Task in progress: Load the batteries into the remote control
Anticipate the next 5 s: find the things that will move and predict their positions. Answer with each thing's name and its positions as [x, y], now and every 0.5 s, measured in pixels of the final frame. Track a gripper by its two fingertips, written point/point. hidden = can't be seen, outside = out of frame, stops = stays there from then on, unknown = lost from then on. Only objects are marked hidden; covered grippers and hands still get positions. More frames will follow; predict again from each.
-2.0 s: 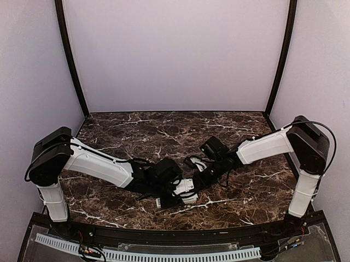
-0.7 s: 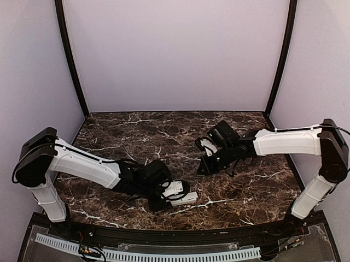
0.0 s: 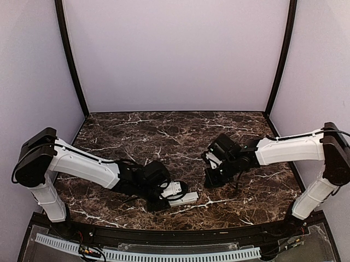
robot's right gripper: [205, 186]/[205, 186] [201, 183]/[201, 183] [191, 186]/[191, 186] [189, 191]/[189, 191] [188, 192]/[188, 192] [188, 193]/[188, 193] [188, 190]/[188, 190] [186, 191]/[186, 191] [188, 193]/[188, 193] [188, 184]/[190, 183] [201, 185]/[207, 184]

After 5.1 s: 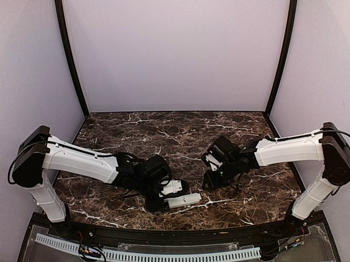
robot's left gripper: [166, 198]/[168, 211] [156, 202]/[157, 213] [158, 203]/[159, 212] [159, 202]/[159, 212] [158, 191]/[162, 203] [138, 193]/[143, 194] [143, 201]/[148, 203] [156, 206]/[160, 207] stops
robot's right gripper: [203, 188]/[211, 186] [213, 193]/[213, 192] [205, 194]/[205, 194] [204, 194]/[204, 194] [210, 195]/[210, 195] [209, 193]/[209, 193] [207, 196]/[207, 196] [203, 198]/[203, 198] stops

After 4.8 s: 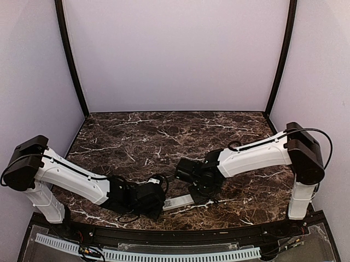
white remote control: [180, 201] [180, 201] [180, 201] [179, 201] [179, 201] [179, 200] [176, 196] [174, 177] [172, 158] [170, 139] [168, 147]
white battery cover: [192, 198] [192, 198] [191, 198] [191, 198] [191, 198] [191, 198] [189, 194] [181, 171] [173, 147] [164, 122] hidden
robot's left gripper: [158, 207]/[161, 208] [157, 207]/[160, 208] [154, 206]/[159, 207] [131, 188]/[147, 191] [109, 167]/[133, 171] [109, 167]/[132, 174] [114, 165]/[136, 176] [154, 157]/[164, 185] [176, 134]/[184, 164] [178, 138]/[183, 153] [175, 142]/[180, 152]
robot's right gripper: [201, 198]/[201, 198] [201, 198]/[202, 198] [209, 195]/[215, 193] [189, 186]/[198, 168] [173, 212]/[169, 194] [171, 208]/[169, 200] [166, 200]/[166, 193] [162, 139]/[161, 131] [164, 130]/[160, 121] [164, 134]/[161, 124] [170, 139]/[165, 119]

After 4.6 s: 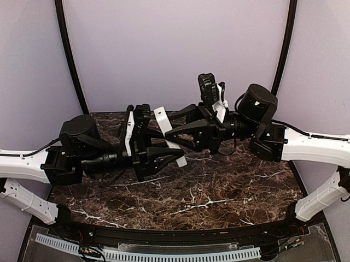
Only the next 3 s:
white remote control: [170, 136] [168, 149] [168, 164] [176, 187] [178, 193] stops
robot's left gripper: [178, 139]/[182, 150] [173, 142]/[178, 151] [162, 175]/[169, 180] [172, 189]/[177, 195] [169, 190]/[178, 202] [169, 167]/[180, 183] [88, 131]/[109, 129]
robot's right gripper: [165, 134]/[161, 124] [173, 136]/[170, 112] [189, 137]/[209, 130] [192, 150]/[213, 142] [195, 151]/[215, 143] [235, 120]/[253, 120] [260, 140]/[273, 149]

